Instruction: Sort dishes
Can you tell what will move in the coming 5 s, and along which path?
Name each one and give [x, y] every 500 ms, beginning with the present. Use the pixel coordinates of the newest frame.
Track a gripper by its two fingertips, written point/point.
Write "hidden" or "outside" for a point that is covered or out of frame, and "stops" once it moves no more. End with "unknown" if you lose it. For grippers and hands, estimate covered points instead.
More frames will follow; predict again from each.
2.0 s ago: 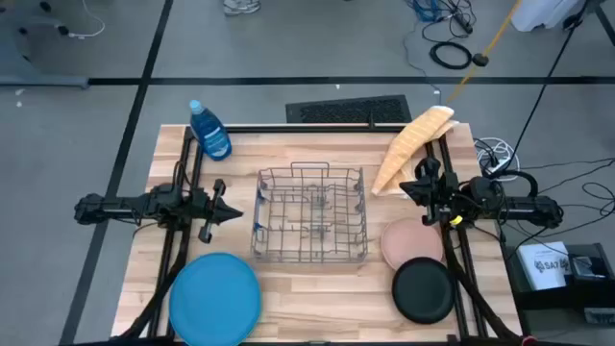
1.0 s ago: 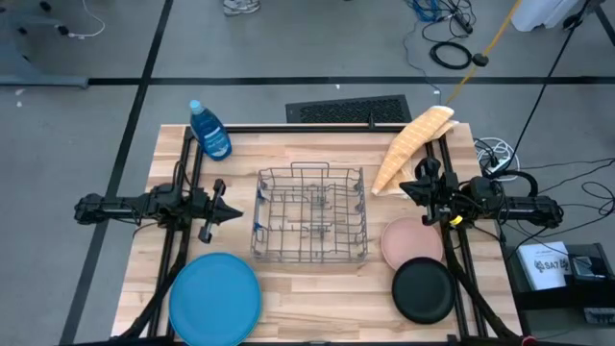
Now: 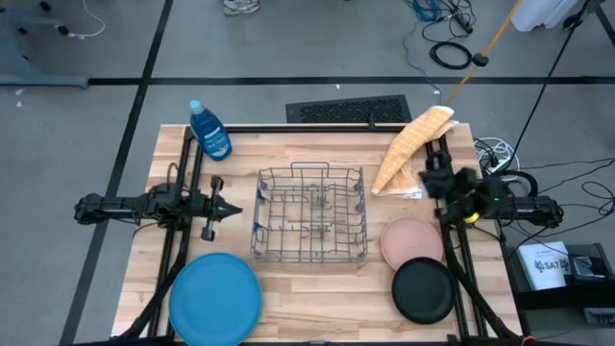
robot's left gripper: [242, 211]/[242, 211] [209, 196]/[209, 196] [204, 195]/[204, 195] [181, 199]/[181, 199] [166, 194]/[166, 194] [191, 191]/[191, 191] [226, 194]/[222, 203] [214, 184]/[207, 198] stops
robot's right gripper: [421, 172]/[421, 171] [392, 178]/[392, 178] [361, 169]/[361, 169] [269, 225]/[269, 225] [257, 261]/[253, 254] [243, 244]/[235, 224] [239, 252]/[234, 234] [231, 268]/[226, 249] [242, 280]/[237, 261] [259, 314]/[247, 303] [259, 308]/[250, 302]

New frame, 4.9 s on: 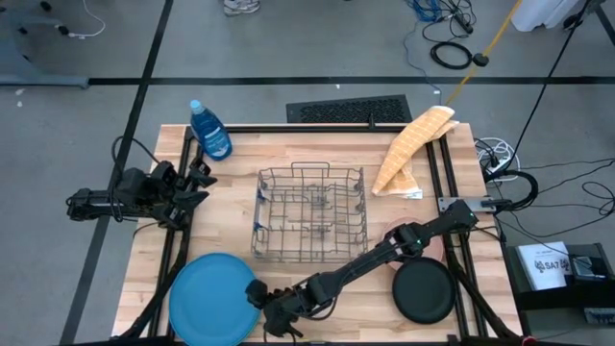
blue plate: [215, 300] [217, 299] [218, 293] [225, 272] [236, 242] [267, 233] [281, 224] [281, 215] stops
robot's left gripper: [216, 181]/[209, 194] [218, 182]/[211, 195] [223, 185]/[216, 197] [200, 174]/[190, 186] [137, 159]/[123, 174] [179, 179]/[167, 193] [226, 197]/[220, 211] [243, 204]/[238, 218] [242, 212]/[234, 226] [252, 218]/[245, 231] [251, 229]/[250, 230]
robot's right gripper: [260, 307]/[249, 301] [261, 304]/[258, 303] [261, 304]/[261, 303] [256, 302]/[256, 302] [270, 276]/[269, 276] [313, 258]/[313, 258] [322, 239]/[322, 239] [320, 230]/[320, 230] stops

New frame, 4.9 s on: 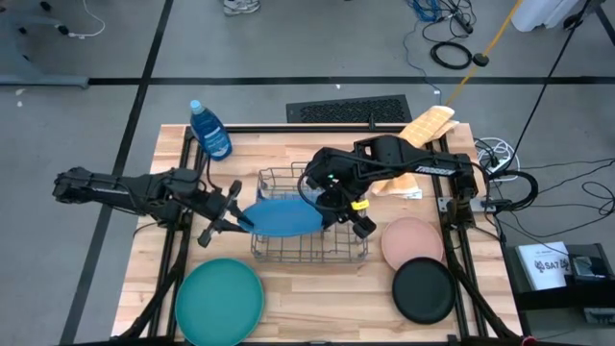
blue plate: [283, 217] [283, 210] [272, 198] [258, 184] [258, 183] [256, 190] [252, 193] [251, 198] [250, 201] stops
robot's left gripper: [252, 226]/[250, 231] [247, 219]/[247, 219] [244, 186]/[244, 186] [239, 178]/[239, 178] [247, 184]/[247, 184] [247, 192]/[248, 192] [245, 198]/[245, 198] [248, 209]/[252, 211] [246, 217]/[251, 220] [232, 211]/[245, 219] [220, 204]/[234, 218]
robot's right gripper: [322, 229]/[322, 229] [317, 213]/[311, 202] [353, 182]/[350, 164] [357, 190]/[355, 171] [357, 191]/[354, 172] [359, 198]/[355, 179] [362, 209]/[357, 190] stops

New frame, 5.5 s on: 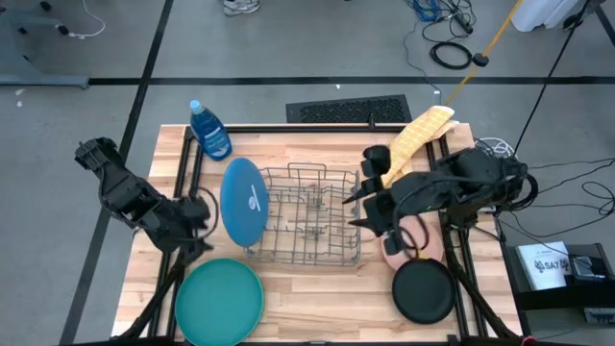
teal plate: [219, 303] [219, 303] [220, 303] [220, 303] [220, 302] [220, 301] [219, 299] [220, 299] [231, 300] [239, 299] [240, 299]
robot's left gripper: [209, 233]/[213, 252] [211, 291]/[211, 306] outside outside outside [219, 342]/outside [219, 343]/[219, 344] [220, 344]/[220, 344] [225, 342]/[225, 342] [227, 335]/[227, 335] [227, 335]/[227, 335]
robot's right gripper: [346, 223]/[341, 205] [317, 252]/[312, 236] [301, 301]/[293, 287] [304, 316]/[296, 301] [304, 315]/[296, 301] [304, 315]/[296, 301] [304, 315]/[296, 301] [303, 315]/[295, 301] [303, 315]/[295, 301] [285, 316]/[276, 303] [273, 312]/[264, 299]

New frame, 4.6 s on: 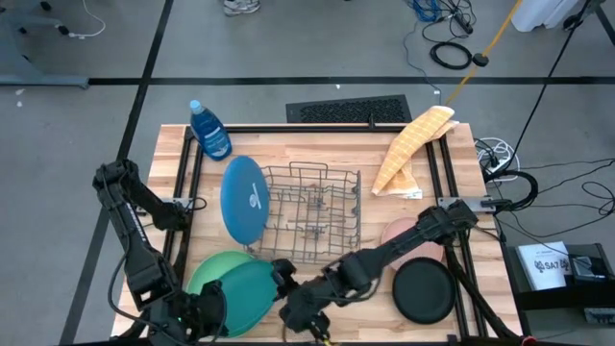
teal plate: [240, 299] [240, 299] [238, 295] [235, 289] [241, 301] [254, 303] [265, 257] [280, 202] [280, 194] [277, 187] [275, 183]
robot's left gripper: [227, 335]/[227, 335] [228, 335]/[228, 335] [230, 333]/[230, 333] [231, 331]/[227, 344] [226, 337]/[226, 338] outside [249, 271]/[249, 271] [275, 238]/[275, 238] [275, 211]/[275, 211] [274, 197]/[274, 197] [274, 193]/[274, 193]
robot's right gripper: [282, 315]/[273, 302] [272, 310]/[263, 298] [269, 310]/[268, 309] [266, 310]/[266, 310] [268, 318]/[268, 317] [283, 316]/[273, 301] [338, 291]/[334, 273] [337, 294]/[332, 277] [344, 302]/[339, 285] stops

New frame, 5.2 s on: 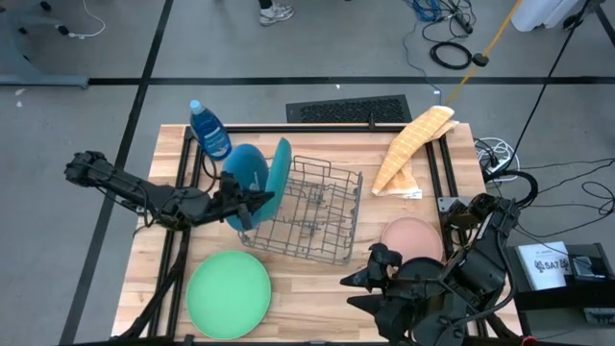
teal plate: [274, 182] [275, 182] [274, 183] [273, 185] [271, 185] [269, 186] [269, 186] [269, 188] [265, 194] [258, 201] [256, 195]
robot's left gripper: [274, 193]/[274, 193] [273, 194]/[273, 194] [272, 197]/[272, 197] [270, 199]/[270, 199] [269, 199]/[269, 199] [269, 200]/[269, 200] [270, 200]/[271, 203] [270, 199]/[271, 203] [262, 192]/[263, 196] [257, 182]/[259, 186] [256, 173]/[259, 177]
robot's right gripper: [347, 299]/[341, 282] [311, 249]/[312, 231] [286, 203]/[287, 196] [287, 180]/[287, 180] [280, 186]/[280, 186] stops

